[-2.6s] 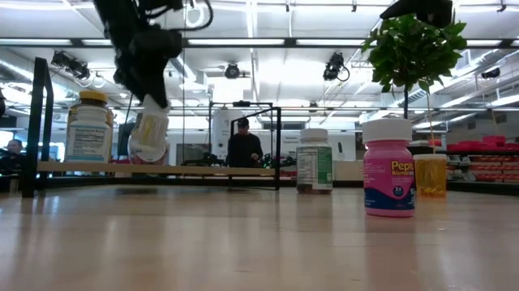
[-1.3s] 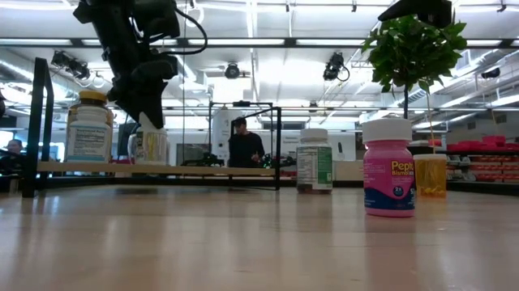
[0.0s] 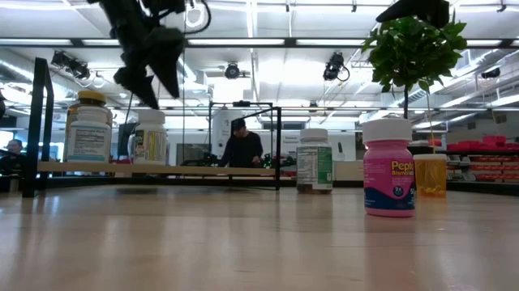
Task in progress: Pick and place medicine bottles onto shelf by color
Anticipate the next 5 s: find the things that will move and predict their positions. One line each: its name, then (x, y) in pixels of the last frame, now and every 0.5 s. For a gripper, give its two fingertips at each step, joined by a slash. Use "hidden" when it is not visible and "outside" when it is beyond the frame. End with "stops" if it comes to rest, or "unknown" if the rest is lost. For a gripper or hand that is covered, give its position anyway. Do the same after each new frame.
robot's left gripper: (159, 111)/(178, 99) (221, 62)/(236, 38) (285, 81)/(303, 63) (291, 102)/(312, 89) (254, 63)/(270, 40) (216, 23)/outside (213, 19)/outside (211, 23)/outside (208, 29)/outside (208, 30)/outside (206, 31)/(220, 1)
robot's right gripper: outside/(377, 21) (366, 10)/(375, 33) outside/(395, 11) outside/(388, 23) (328, 68)/(339, 84) (308, 109)/(329, 119) (295, 126)/(319, 133) (296, 117)/(319, 126) (300, 126)/(323, 131) (298, 133)/(322, 138) (300, 147)/(321, 149)

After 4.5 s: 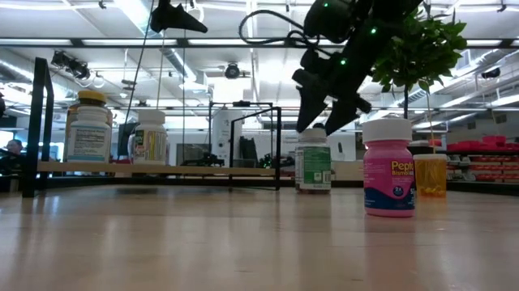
bottle with green label: (313, 162) (311, 162) (282, 151) (254, 140) (225, 129) (211, 135) (206, 137) (206, 137) (206, 137) (206, 137) (202, 139)
robot's left gripper: (208, 30)/outside (206, 31)/(220, 1) (209, 43)/(225, 15) (210, 41)/(224, 15) (199, 34)/(213, 8) (185, 23)/outside (180, 48)/(195, 30) (203, 94)/(215, 83) (206, 113)/(219, 103) (204, 131)/(217, 126) (201, 132)/(212, 130)
robot's right gripper: (298, 133)/(322, 138) (300, 147)/(321, 149) (297, 144)/(314, 145) (260, 83)/(275, 91) (220, 98)/(238, 104) (210, 99)/(224, 103) (227, 93)/(241, 100) (261, 42)/(277, 54) (274, 32)/(289, 43) stops

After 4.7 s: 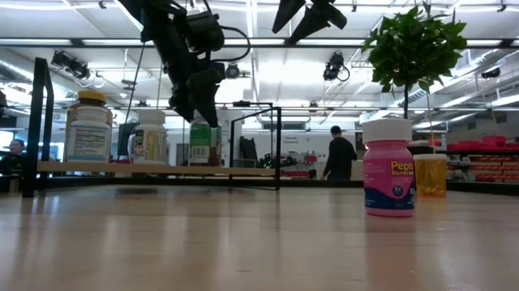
bottle with green label: (206, 137) (199, 140) (191, 141) (194, 141) stops
robot's left gripper: (204, 132)/(217, 127) (197, 133)/(208, 132) (190, 135)/(200, 134) (195, 137)/(206, 135) (191, 138)/(203, 137) (206, 105)/(219, 99) (243, 49)/(251, 21) outside outside outside (297, 3)/outside
robot's right gripper: (275, 33)/(290, 43) (275, 33)/(290, 44) (275, 33)/(290, 44) (275, 33)/(290, 44) (279, 37)/(294, 47) (304, 51)/(317, 57) (345, 38)/(360, 55) outside outside outside outside

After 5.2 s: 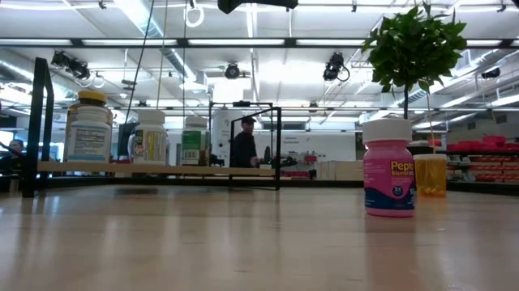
white bottle with blue-striped label: hidden hidden hidden (516, 136) (435, 119) (324, 129) (295, 160) (289, 168) (283, 169) stops
robot's left gripper: (296, 4)/outside (296, 6)/outside (295, 7)/outside (269, 1)/outside outside outside outside (217, 2)/outside (192, 30)/(205, 3) (222, 63)/(229, 43) (269, 97)/(260, 85)
robot's right gripper: outside outside outside outside (435, 88)/(451, 98) (308, 104)/(324, 116) (290, 148)/(306, 155) (275, 141)/(295, 153) (286, 105)/(306, 123) (329, 35)/(348, 57) outside/(365, 26)

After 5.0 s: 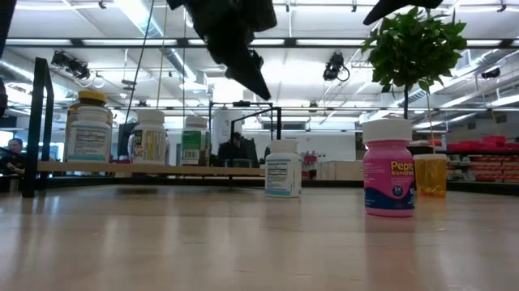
white bottle with blue-striped label: (283, 169) (283, 169) (283, 169) (283, 169) (282, 169) (275, 167) (247, 159) (219, 151) (197, 145) stops
robot's left gripper: (269, 97)/(260, 85) (288, 123)/(279, 117) (293, 139)/(288, 135) (290, 148)/(286, 145) (289, 148)/(287, 146) (278, 150)/(275, 149) (246, 114)/(245, 110) (222, 113)/(221, 109) (202, 135)/(200, 130) (211, 127)/(210, 123) (207, 131)/(205, 127)

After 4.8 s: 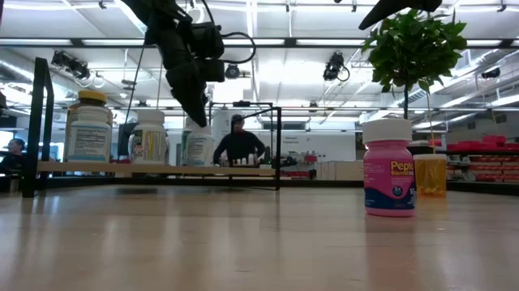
pink Pepto-Bismol bottle: (388, 168) (388, 168) (388, 168) (388, 168) (388, 168) (388, 168) (388, 168) (388, 168) (388, 168) (362, 154) (335, 140)
robot's left gripper: (208, 130)/(205, 126) (206, 129)/(204, 124) (210, 95)/(210, 85) (275, 3)/outside (348, 30)/outside (390, 76)/(416, 43) (392, 125)/(414, 116) (385, 144)/(407, 133) (388, 159)/(417, 149) (392, 158)/(412, 151) (352, 142)/(365, 135)
robot's right gripper: (337, 4)/(361, 30) (337, 4)/(360, 30) outside/(381, 15) (409, 16)/(425, 40) (436, 10)/(449, 39) outside/(485, 24) outside/(485, 24) outside/(477, 25) outside/(477, 25) outside/(478, 25) outside/(474, 25)

